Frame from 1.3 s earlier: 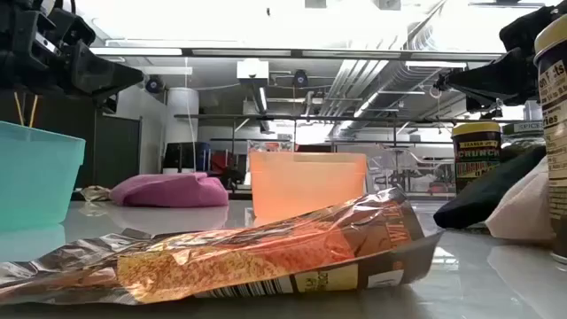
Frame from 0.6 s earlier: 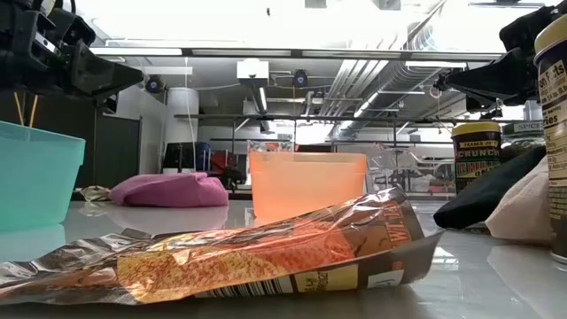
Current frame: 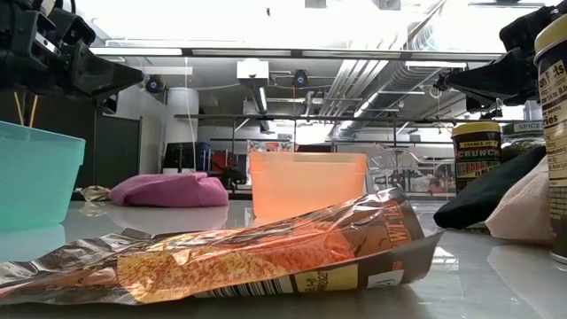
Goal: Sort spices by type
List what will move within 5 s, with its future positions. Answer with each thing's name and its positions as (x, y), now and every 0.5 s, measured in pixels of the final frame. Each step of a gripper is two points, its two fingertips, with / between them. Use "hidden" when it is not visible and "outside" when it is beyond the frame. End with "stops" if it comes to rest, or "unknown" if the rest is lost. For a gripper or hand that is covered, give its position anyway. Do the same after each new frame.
robot's left gripper: (142, 77)/(142, 77) (142, 77)/(142, 77) (142, 77)/(142, 77) (142, 77)/(142, 77) (142, 77)/(142, 77) (143, 70)/(143, 70) (147, 10)/(147, 10) (156, 111)/(156, 111) (123, 155)/(133, 156) (113, 176)/(131, 179) (97, 188)/(113, 197)

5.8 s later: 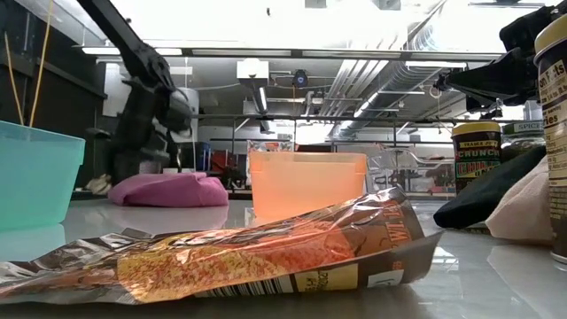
small crumpled wrapper: (105, 184) (172, 136) (252, 111) (289, 135) (295, 170) (299, 204) (299, 204) (299, 204) (299, 204) (299, 204) hidden
orange and brown foil snack wrapper: (232, 255) (232, 255) (232, 255) (232, 255) (232, 255) (232, 255) (232, 255) (232, 255) (232, 255) (242, 255) (275, 224)
robot's left gripper: (110, 185)/(110, 185) (165, 111)/(165, 111) (250, 102)/(250, 102) (291, 136)/(291, 136) (289, 146)/(297, 140) (316, 112)/(330, 92) (239, 27)/(232, 4) (257, 41)/outside (279, 125)/(229, 80) (299, 224)/(262, 241) (283, 241)/(282, 242)

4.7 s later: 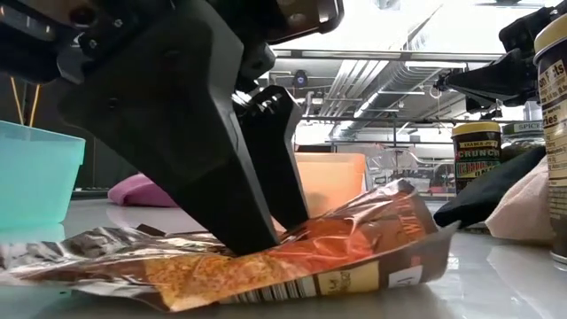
orange and brown foil snack wrapper: (250, 255) (288, 208) (309, 146) (316, 117) (308, 162) (305, 195) stops
robot's left gripper: (297, 235)/(263, 257) (296, 182)/(296, 182) (295, 83)/(295, 83) (297, 118)/(297, 118) (295, 147)/(299, 145) (292, 140)/(309, 132) (269, 11)/outside outside outside outside outside

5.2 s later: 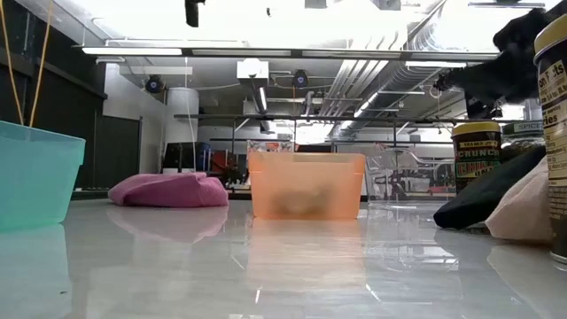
dark spice can with yellow lid: (478, 174) (478, 174) (478, 174) (478, 174) (478, 174) (478, 174) (478, 174) (466, 155) (428, 97) (479, 156) (479, 158)
robot's left gripper: outside outside outside outside outside outside outside outside stops
robot's right gripper: (445, 76)/(445, 76) outside outside (432, 5)/(429, 38) (471, 93)/(458, 114) (478, 123)/(460, 135) (481, 157)/(460, 156) (478, 149)/(465, 149) (420, 90)/(427, 87) (469, 149)/(480, 143) (475, 152)/(486, 147)

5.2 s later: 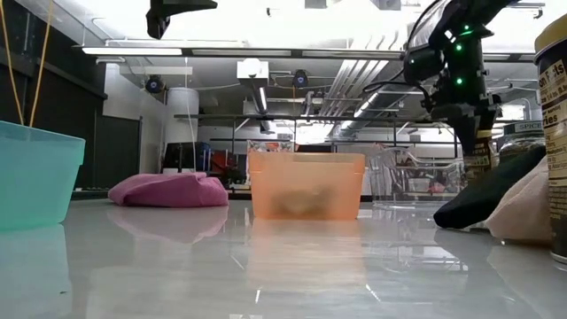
dark spice can with yellow lid: (478, 159) (471, 168) (463, 176) stops
dark spice can with yellow lid: (558, 142) (558, 142) (558, 142) (558, 142) (558, 142) (558, 142) (558, 142) (558, 142) (558, 142) (558, 142) (475, 95)
robot's left gripper: (217, 3)/outside (217, 3)/outside (217, 4)/outside (217, 3)/outside (217, 3)/outside (217, 3)/outside (217, 3)/outside (217, 4)/outside (217, 6)/outside (217, 8)/outside (203, 38)/(208, 15)
robot's right gripper: (471, 153)/(483, 148) (452, 157)/(469, 154) (450, 171)/(471, 167) (445, 173)/(480, 167) (415, 125)/(448, 126) outside/(388, 32) outside/(471, 11) outside/(499, 61) outside/(501, 56) outside/(507, 116) outside/(503, 110)

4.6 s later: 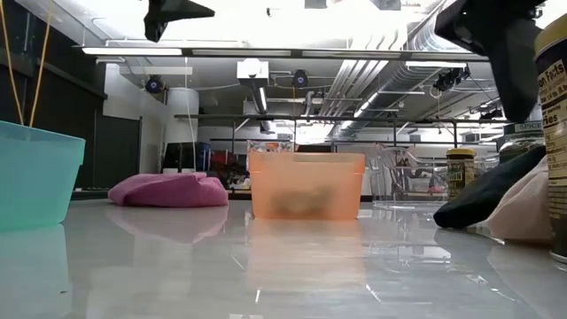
dark spice can with yellow lid: (558, 142) (454, 84) (371, 38) (376, 48) (402, 76) (413, 85) (416, 96) (431, 138) (426, 170) (422, 175) (419, 175)
robot's left gripper: (215, 12)/outside (202, 29)/(205, 1) outside (247, 37)/(250, 23) (232, 106)/(236, 89) (243, 91)/(247, 76) (214, 100)/(219, 85) (204, 120)/(212, 108) (194, 113)/(206, 102) (194, 92)/(205, 80) (178, 68)/(187, 58)
robot's right gripper: outside/(516, 122) outside/(484, 74) (375, 12)/(370, 20) (367, 40)/(374, 41) (398, 70)/(411, 67) (401, 85)/(416, 83) (409, 96)/(424, 95) (417, 132)/(430, 132) (416, 165)/(429, 165) (421, 174)/(437, 173) (397, 141)/(413, 143)

